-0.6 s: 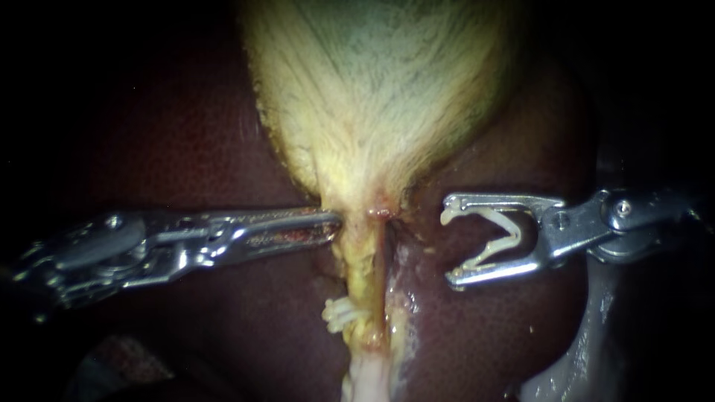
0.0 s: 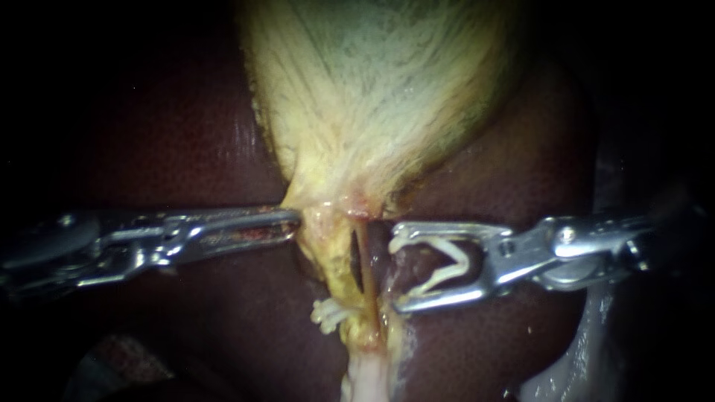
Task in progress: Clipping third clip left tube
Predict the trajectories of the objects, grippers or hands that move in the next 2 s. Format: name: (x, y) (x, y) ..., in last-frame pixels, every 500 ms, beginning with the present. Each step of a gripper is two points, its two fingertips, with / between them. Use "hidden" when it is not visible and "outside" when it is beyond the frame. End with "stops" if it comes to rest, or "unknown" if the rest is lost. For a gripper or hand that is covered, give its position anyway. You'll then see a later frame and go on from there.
white surgical clip: (430, 267) (370, 284) (346, 299) (326, 307) (327, 290)
yellowish tube (cystic duct): (337, 276) (323, 275) (322, 275) (323, 275) (328, 273)
left gripper: (301, 216)/(297, 232) (280, 212)/(276, 231) (288, 217)/(283, 236) (296, 220)/(289, 240) (299, 219)/(293, 239)
right gripper: (394, 230)/(397, 305) (338, 251)/(336, 320) (317, 269)/(315, 337) (299, 279)/(298, 345) (297, 259)/(294, 324)

